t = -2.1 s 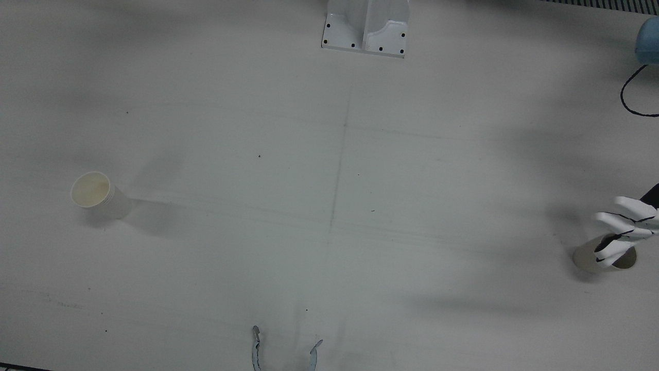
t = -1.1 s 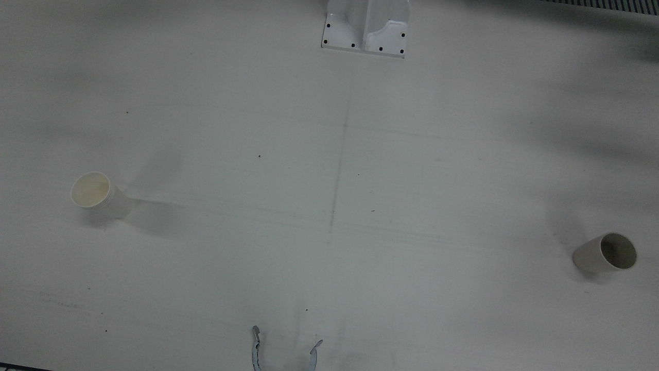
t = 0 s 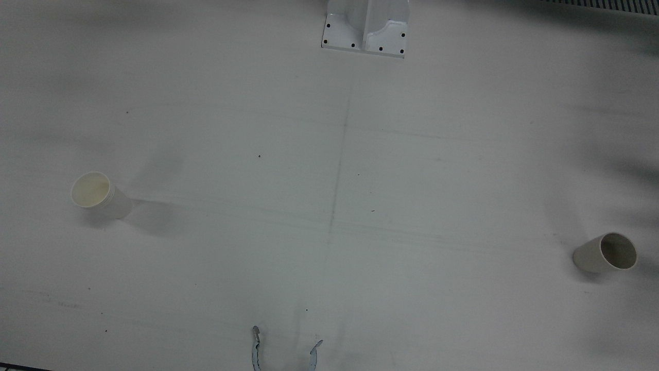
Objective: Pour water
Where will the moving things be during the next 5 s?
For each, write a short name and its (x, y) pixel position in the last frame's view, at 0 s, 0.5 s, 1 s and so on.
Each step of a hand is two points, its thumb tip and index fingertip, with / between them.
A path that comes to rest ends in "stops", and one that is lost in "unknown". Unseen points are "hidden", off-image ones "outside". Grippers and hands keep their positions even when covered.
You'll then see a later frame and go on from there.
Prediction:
right robot hand: outside outside outside outside outside (602, 212)/(612, 301) (591, 214)/(598, 303) (584, 213)/(584, 299) (581, 210)/(576, 288) (585, 210)/(576, 270) (590, 213)/(580, 260)

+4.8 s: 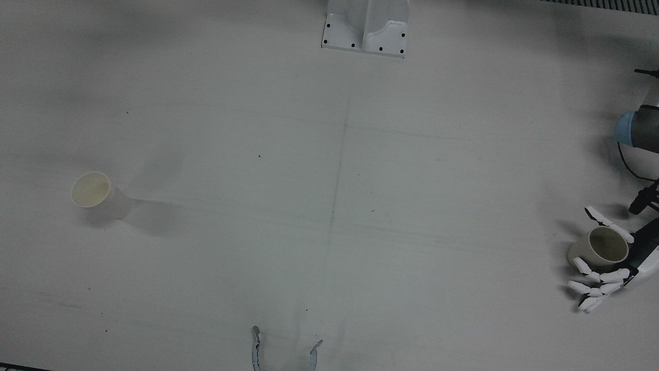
beige cup: (598, 248) (610, 249) (621, 250) (628, 250) (629, 248) stops
left robot hand: outside outside outside outside outside (60, 122)/(4, 173) (81, 138)/(23, 192) (101, 154)/(41, 211) (120, 169)/(60, 228) (129, 180)/(79, 228) (130, 185)/(93, 221)
right robot hand: (587, 209)/(576, 260) (594, 217)/(586, 260) (602, 224)/(597, 260) (607, 228)/(604, 260) (608, 226)/(605, 258) stops

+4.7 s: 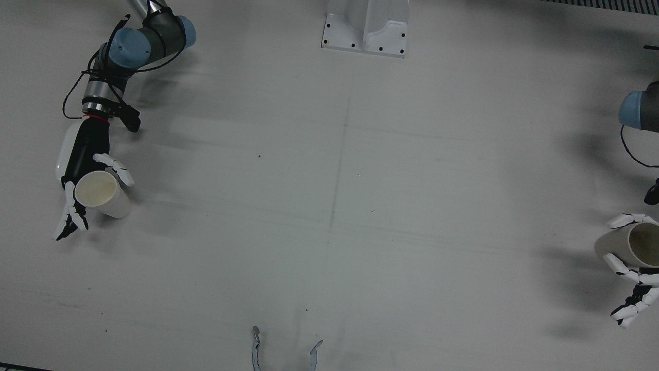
beige cup: (631, 245) (632, 245) (633, 245) (624, 239) (599, 228) (490, 197) (404, 170) (376, 154) (352, 140) (349, 134) (346, 129)
white stacked paper cups: (102, 195) (103, 193) (104, 191) (100, 185) (97, 178) (96, 167) (108, 153) (160, 133) (208, 114) (238, 100) (267, 86)
left robot hand: (132, 183)/(84, 228) (130, 186)/(96, 219) (127, 187)/(107, 210) (125, 183)/(105, 206) (123, 178)/(103, 201) (124, 168)/(102, 187) (137, 152)/(118, 171) (178, 119)/(179, 149) (218, 89)/(235, 127) (245, 77)/(263, 116) (273, 64)/(291, 104)
right robot hand: (611, 225)/(606, 256) (612, 225)/(608, 255) (612, 224)/(608, 254) (602, 218)/(597, 248) (577, 207)/(569, 238) (483, 175)/(460, 206) (407, 146)/(374, 178) (383, 132)/(350, 160) (361, 118)/(328, 144) (359, 113)/(325, 138) (356, 107)/(321, 132)

